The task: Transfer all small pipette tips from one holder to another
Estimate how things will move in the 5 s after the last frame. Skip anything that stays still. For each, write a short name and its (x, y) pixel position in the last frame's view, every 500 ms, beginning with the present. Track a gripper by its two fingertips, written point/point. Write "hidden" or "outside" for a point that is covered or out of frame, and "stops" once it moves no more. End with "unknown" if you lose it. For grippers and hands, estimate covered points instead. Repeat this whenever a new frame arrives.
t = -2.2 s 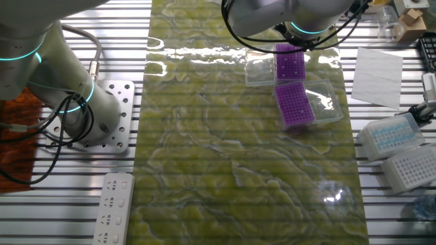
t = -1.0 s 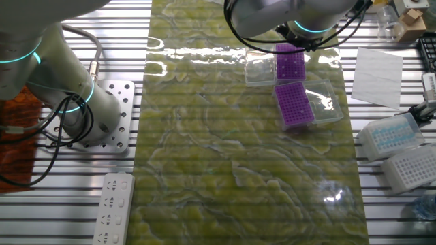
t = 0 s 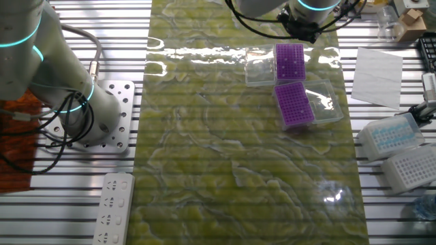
gripper: (293, 37)/(293, 37) (291, 39)/(291, 39) (289, 40)/(289, 40) (290, 42)/(290, 42) (290, 42)/(290, 42) (293, 47)/(293, 47) (297, 61)/(297, 62) (295, 85)/(306, 90) (295, 98)/(302, 101) (296, 105)/(302, 108) (298, 110)/(305, 113)

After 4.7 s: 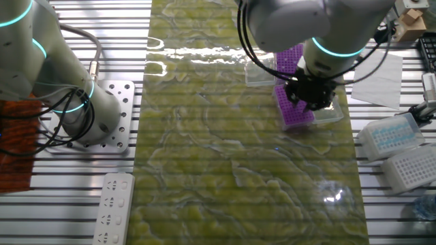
small clear pipette tip: (302, 112) (302, 112) (302, 106) (301, 90) (300, 75) (298, 60) (296, 53) (294, 49) (291, 50) (288, 52) (286, 52)
gripper: (296, 108)/(303, 111) (298, 111)/(305, 114) (301, 112)/(303, 113) (303, 101)/(304, 102) (301, 73)/(302, 73) (297, 57)/(298, 58) (296, 49)/(297, 49) (295, 46)/(295, 47) (290, 48)/(291, 49) (287, 48)/(288, 49) (284, 48)/(285, 49)

